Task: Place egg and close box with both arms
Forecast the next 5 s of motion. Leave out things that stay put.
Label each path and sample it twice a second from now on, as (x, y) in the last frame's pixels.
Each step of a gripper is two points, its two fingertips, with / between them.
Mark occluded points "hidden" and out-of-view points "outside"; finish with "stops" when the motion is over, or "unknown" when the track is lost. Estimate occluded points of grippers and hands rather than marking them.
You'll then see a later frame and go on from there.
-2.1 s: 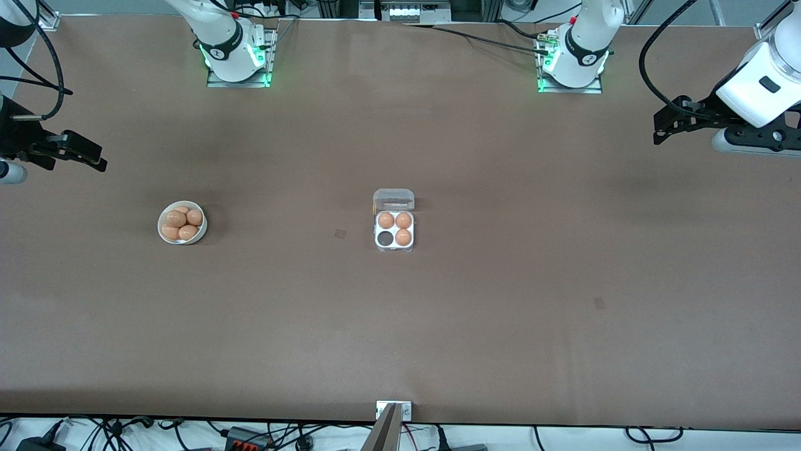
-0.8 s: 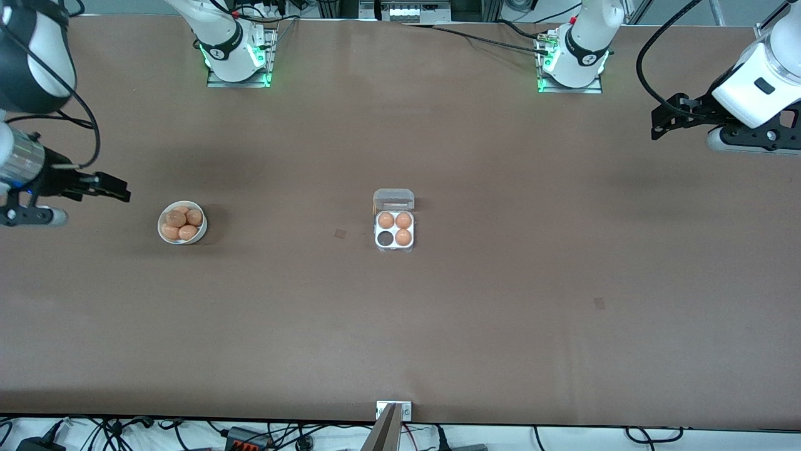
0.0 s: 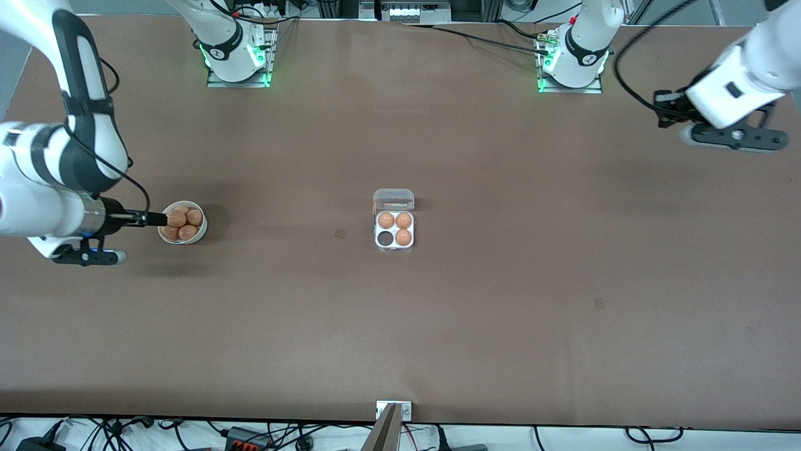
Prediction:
brown egg: (175, 218) (175, 218) (175, 218) (175, 218) (175, 218) (175, 218) (175, 218) (174, 219) (172, 220) (169, 222) (212, 235)
robot's left gripper: (660, 122)/(661, 122) (555, 115)/(555, 115) (482, 131)/(483, 131) (487, 138)/(488, 138) (506, 147)/(507, 147) (506, 146)/(506, 146) (506, 147)/(507, 147) (506, 146)/(507, 147) (506, 146)/(507, 146) (507, 147)/(508, 147) (533, 160)/(533, 160)
robot's right gripper: (127, 220)/(164, 221) (140, 221)/(175, 223) (141, 221)/(176, 222) (141, 221)/(176, 222) (142, 219)/(177, 221) (149, 214)/(183, 215) (153, 213)/(186, 214) (156, 214)/(186, 216) (167, 214)/(183, 215) (161, 215)/(178, 216) (186, 230)/(205, 227)

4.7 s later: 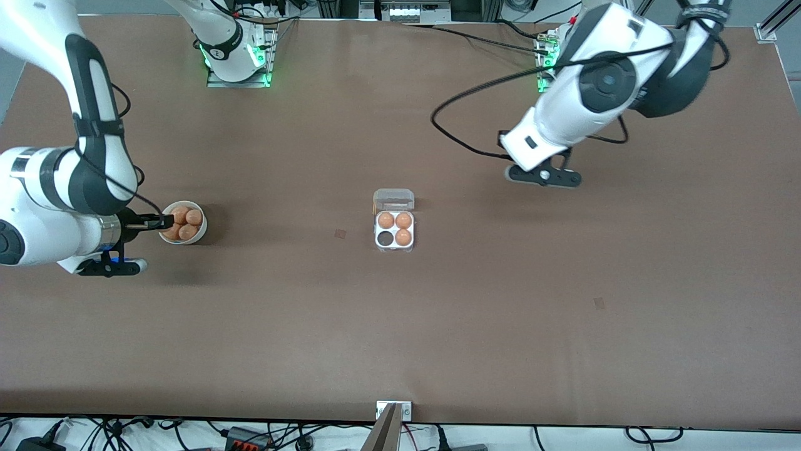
brown egg: (168, 223) (255, 246) (339, 247) (387, 239) stops
robot's left gripper: (517, 152)/(517, 152) (531, 160)/(532, 160) (531, 159)/(532, 160) (531, 159)/(531, 159) (531, 159)/(531, 159) (531, 159)/(531, 159) (531, 159)/(531, 159) (530, 159)/(531, 159) (507, 146)/(508, 146) (454, 152)/(455, 152) (408, 151)/(409, 151)
robot's right gripper: (152, 219)/(170, 219) (239, 244)/(258, 239) (322, 248)/(340, 243) (371, 245)/(388, 242) (374, 236)/(390, 234) (372, 233)/(388, 231) (373, 234)/(394, 232) (357, 240)/(393, 239) (246, 241)/(287, 245) (153, 242)/(199, 247) (66, 238)/(114, 241)

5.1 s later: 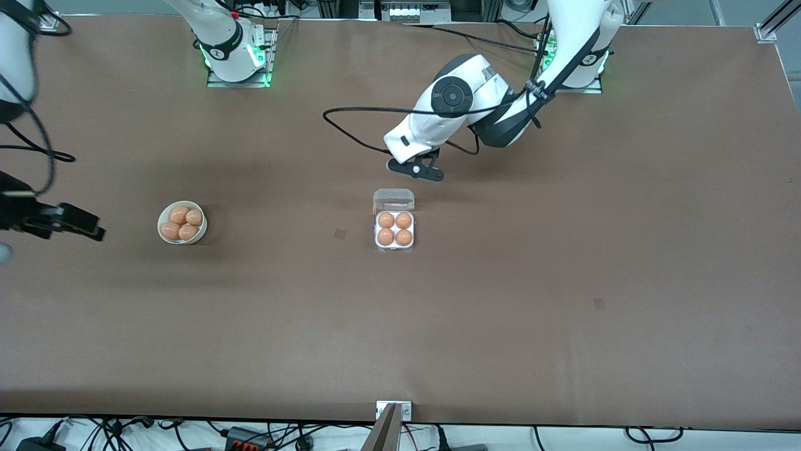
clear plastic egg box lid: (393, 199) (394, 213) (394, 224) stops
robot's left gripper: (404, 156)/(405, 156) (397, 189)/(398, 189) (411, 207)/(411, 207) (480, 196)/(480, 196) (548, 167)/(570, 171) (605, 156)/(658, 157) (643, 136)/(697, 136) (651, 129)/(706, 133) (667, 138)/(722, 142) (668, 132)/(724, 136) (674, 132)/(729, 136)
robot's right gripper: (52, 234)/(100, 236) (45, 200)/(95, 201) (65, 173)/(111, 175) (59, 175)/(107, 176) (58, 175)/(106, 176) (57, 175)/(105, 176) (57, 174)/(104, 176) (57, 174)/(105, 175) (57, 173)/(105, 174) (53, 168)/(102, 169) (57, 164)/(105, 165)

